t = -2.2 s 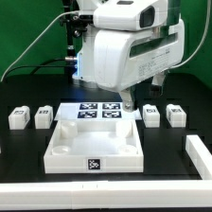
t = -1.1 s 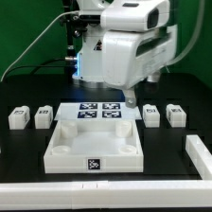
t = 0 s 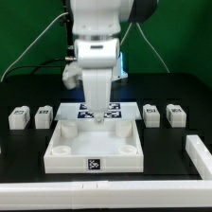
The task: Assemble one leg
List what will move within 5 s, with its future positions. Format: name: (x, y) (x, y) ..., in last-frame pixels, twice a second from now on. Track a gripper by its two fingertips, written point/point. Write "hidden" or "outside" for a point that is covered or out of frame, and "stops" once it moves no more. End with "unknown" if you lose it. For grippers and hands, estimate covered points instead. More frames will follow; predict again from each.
white square tabletop: (94, 146) (94, 146) (93, 146) (92, 147) (105, 151) (129, 157) (150, 162) stops
robot gripper: (99, 123)/(101, 107) (95, 135)/(96, 121) (95, 134)/(96, 127) (95, 133)/(96, 129) (106, 135)/(106, 132) (125, 141)/(124, 137) (141, 147)/(140, 143) (140, 149)/(138, 141) (141, 155)/(136, 135) (144, 145)/(141, 127) (147, 136)/(147, 118)

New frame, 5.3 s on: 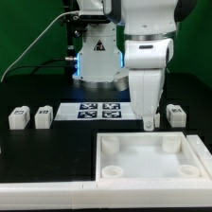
white table leg with tags: (176, 116) (176, 116) (176, 116) (176, 116) (176, 116) (176, 116) (176, 116) (178, 116) (178, 115) (175, 104) (172, 88)
robot gripper: (149, 131)/(150, 113) (169, 121)/(197, 106) (166, 117)/(206, 110) (165, 115)/(204, 111) (164, 115)/(202, 112) (163, 116)/(200, 113) (163, 117)/(196, 115) (170, 116)/(189, 115) (171, 115)/(186, 114) (167, 104)/(183, 102) (163, 87)/(181, 85)

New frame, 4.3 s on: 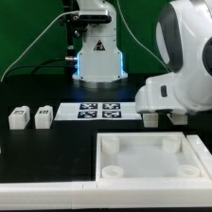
white table leg with tags: (177, 113) (173, 89) (171, 85) (177, 90) (182, 95) (197, 121) (191, 133) (190, 144) (193, 150) stops
robot gripper: (169, 113)/(184, 112) (164, 89)/(181, 87) (161, 83)/(181, 80) (165, 87)/(188, 83) (169, 90)/(195, 86) (183, 116)/(210, 111) (177, 129)/(205, 123) (177, 140)/(204, 134) (179, 146)/(206, 141) (175, 147)/(209, 140) (167, 148)/(210, 138)

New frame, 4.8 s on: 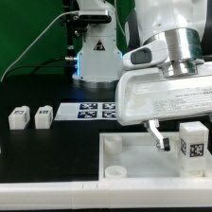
robot gripper: (167, 149)/(210, 140) (168, 145)/(210, 135) (168, 140)/(210, 130) (169, 138)/(210, 127) (175, 143)/(210, 132) (183, 142)/(206, 138) (177, 140)/(201, 145) (181, 137)/(195, 147) (190, 136)/(197, 147) (178, 134)/(208, 150) (170, 139)/(210, 143)

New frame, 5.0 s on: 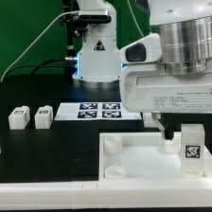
robot gripper: (170, 139)/(210, 143) (173, 140)/(205, 145) (176, 140)/(197, 148) (189, 137)/(187, 151) (177, 137)/(201, 156) (169, 140)/(210, 150) (165, 146)/(210, 145) (175, 143)/(199, 149) (177, 141)/(199, 152) (176, 141)/(202, 155) (176, 142)/(204, 157)

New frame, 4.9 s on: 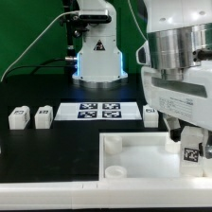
robot gripper: (176, 141)/(205, 157) (177, 143)/(203, 155) (178, 144)/(202, 153) (182, 143)/(195, 153) (191, 141)/(190, 155) (179, 140)/(203, 159) (177, 144)/(207, 154) (176, 149)/(210, 148) (182, 146)/(205, 153) (186, 144)/(195, 157) (193, 140)/(189, 155)

